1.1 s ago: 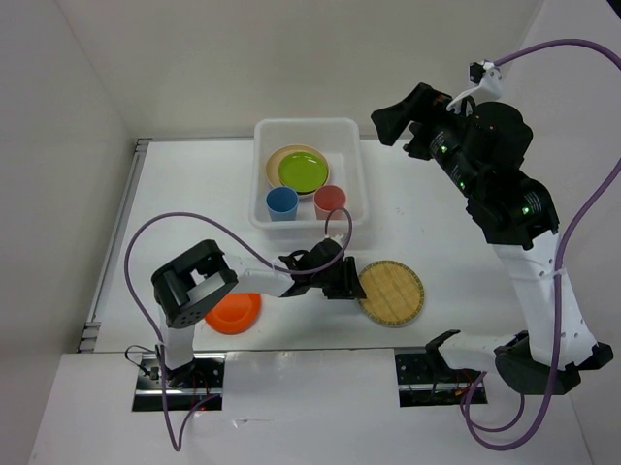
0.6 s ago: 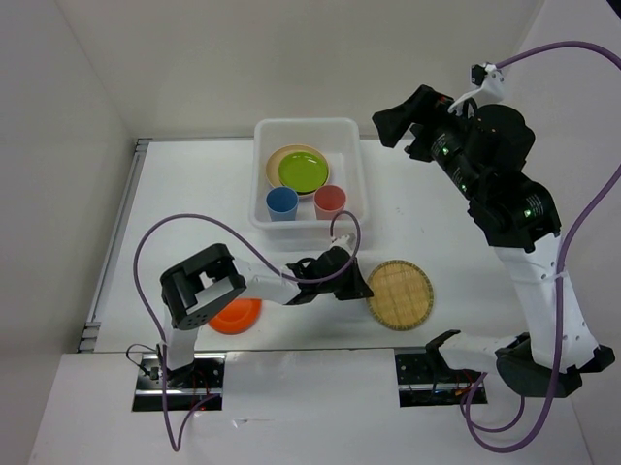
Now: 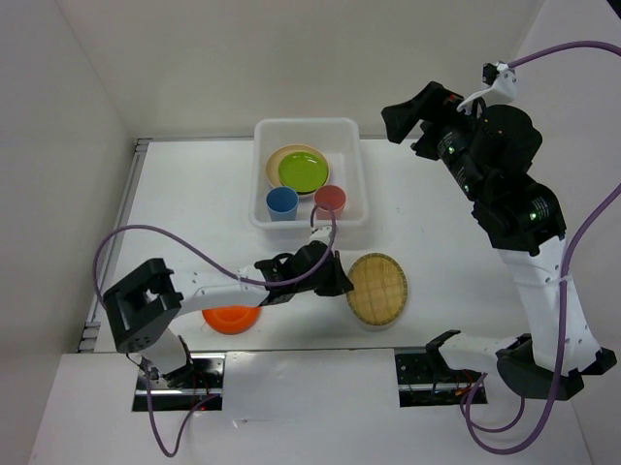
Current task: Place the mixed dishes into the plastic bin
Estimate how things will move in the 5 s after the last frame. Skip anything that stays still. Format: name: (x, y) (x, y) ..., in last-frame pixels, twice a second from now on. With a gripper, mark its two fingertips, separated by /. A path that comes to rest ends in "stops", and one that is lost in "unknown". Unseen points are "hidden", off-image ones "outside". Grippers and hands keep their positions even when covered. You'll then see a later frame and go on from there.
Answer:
round woven bamboo plate: (376, 289) (371, 266) (316, 147) (302, 154) (304, 164) (308, 170) stops
robot's left gripper: (352, 286)/(352, 286) (343, 262)/(343, 262) (286, 151)/(286, 151) (281, 150)/(281, 150) (282, 163)/(284, 162) (274, 149)/(284, 145) (240, 91)/(253, 88) (224, 127)/(239, 124) (225, 134)/(239, 131) stops
robot's right gripper: (387, 108)/(423, 121) (391, 107)/(427, 121) (408, 107)/(443, 122) (404, 112)/(438, 126) (398, 114)/(433, 128) (350, 168)/(383, 175) (288, 266)/(314, 266) (248, 297)/(271, 299) (250, 306)/(264, 308) (249, 304)/(254, 306) (254, 308)/(254, 308)

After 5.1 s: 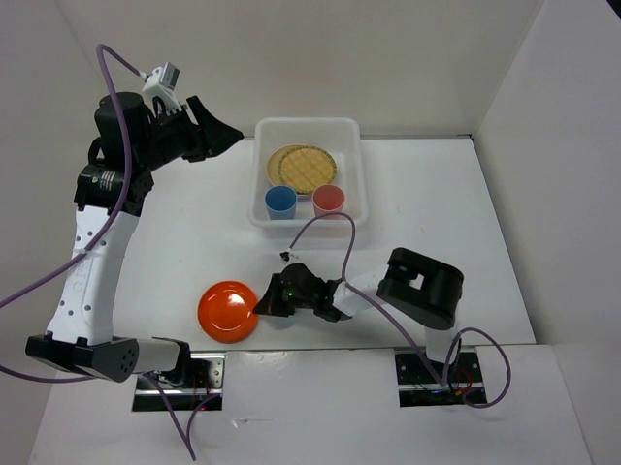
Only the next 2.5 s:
orange plastic plate: (228, 311) (237, 256) (304, 123) (308, 167) stops
robot's left gripper: (227, 136)/(241, 133) (225, 134)/(239, 131) (216, 128)/(231, 125) (215, 131)/(230, 128) (217, 134)/(232, 132) (212, 135)/(227, 134)
robot's right gripper: (254, 310)/(254, 310) (270, 241)/(270, 241) (330, 133)/(330, 133) (328, 172)/(330, 173) (317, 150)/(343, 160) (372, 117)/(403, 125)

